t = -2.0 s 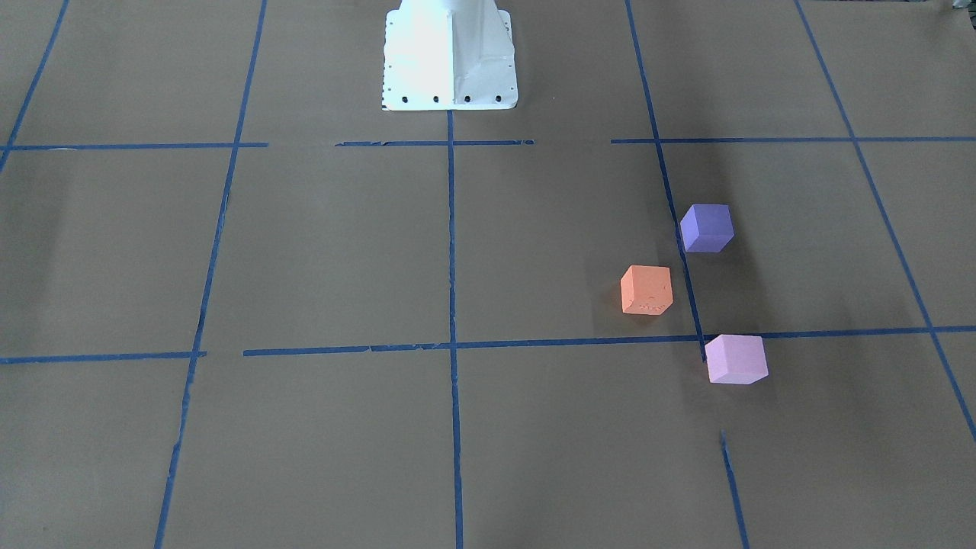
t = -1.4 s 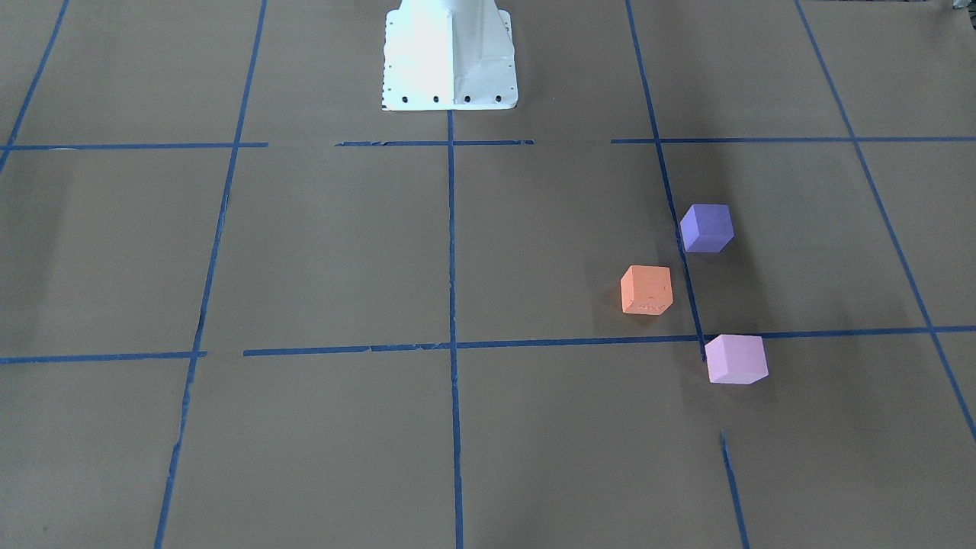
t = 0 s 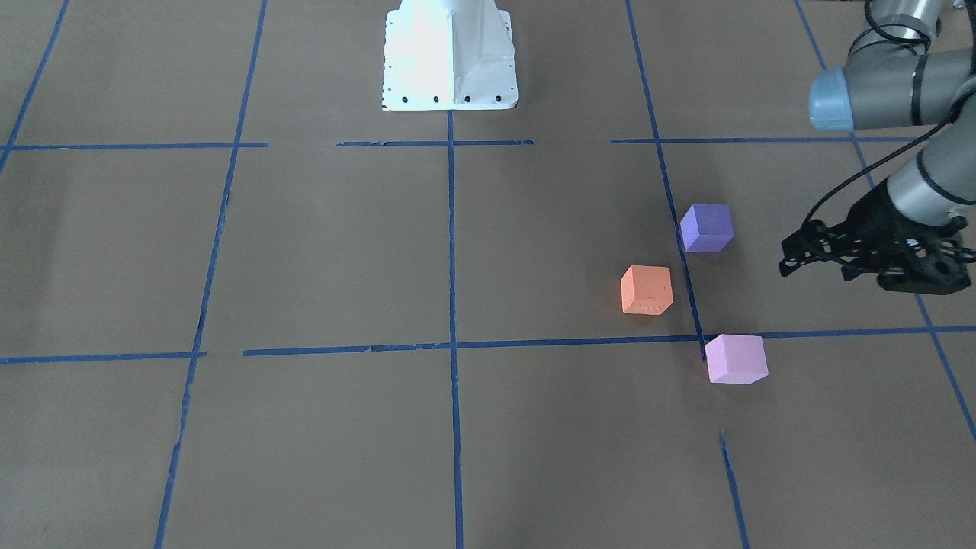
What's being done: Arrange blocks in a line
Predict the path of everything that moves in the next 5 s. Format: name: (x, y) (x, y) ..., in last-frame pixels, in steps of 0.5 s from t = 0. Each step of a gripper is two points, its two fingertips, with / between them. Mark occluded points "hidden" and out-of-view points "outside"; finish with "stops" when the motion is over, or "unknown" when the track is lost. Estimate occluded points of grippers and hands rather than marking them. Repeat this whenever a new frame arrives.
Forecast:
orange cube: (647, 290) (647, 290) (647, 290) (647, 290) (647, 290) (647, 290) (647, 290) (645, 290) (644, 290) (661, 284) (695, 274)
robot's left gripper: (843, 276)/(785, 271) (719, 275)/(663, 270) (690, 279)/(637, 271) (688, 285)/(635, 278) (685, 292)/(632, 286) (677, 290)/(625, 286) (670, 288)/(620, 284) (667, 293)/(618, 289) (655, 295)/(622, 292) (671, 289)/(637, 287) (724, 268)/(689, 268)

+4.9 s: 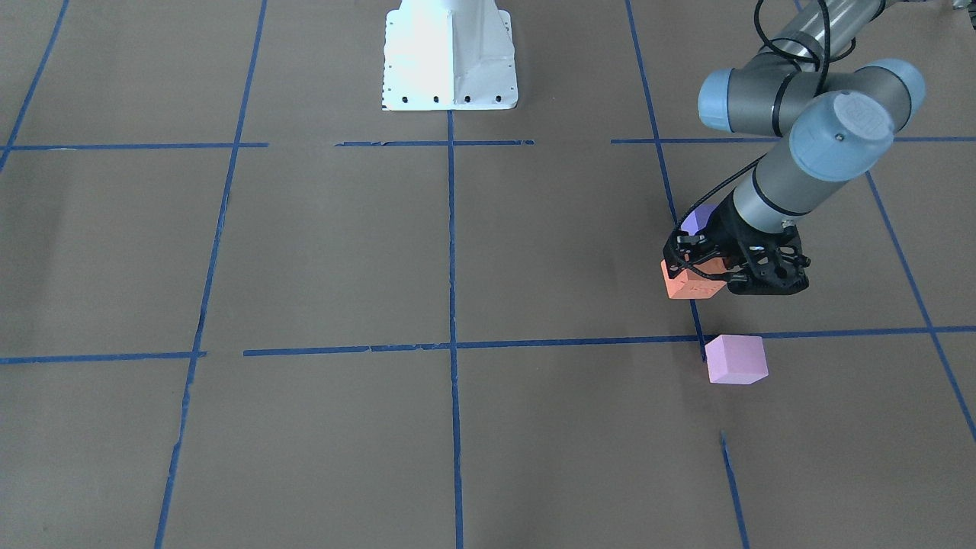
orange cube: (691, 274) (727, 266) (738, 270) (731, 284) (729, 286) stops
robot's left gripper: (719, 270)/(684, 269) (754, 263)/(720, 261) (751, 276)/(718, 274) (740, 288)/(708, 285) (740, 290)/(708, 288) (738, 292)/(706, 289) (734, 293)/(702, 290) (733, 295)/(701, 292) (741, 294)/(696, 290) (746, 293)/(696, 288) (759, 286)/(707, 282)

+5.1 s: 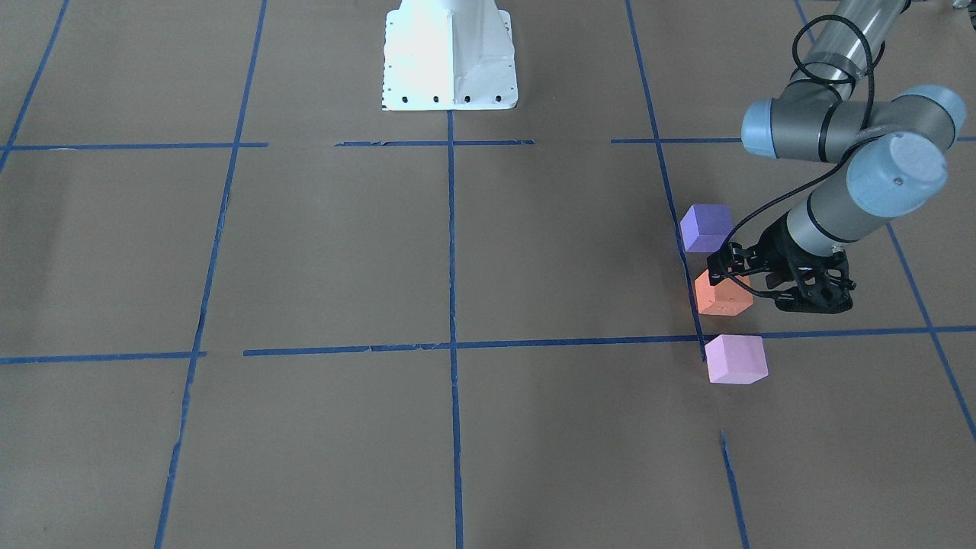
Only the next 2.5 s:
robot's left gripper: (764, 285)/(712, 281) (841, 285)/(783, 281) outside/(919, 252) outside outside outside

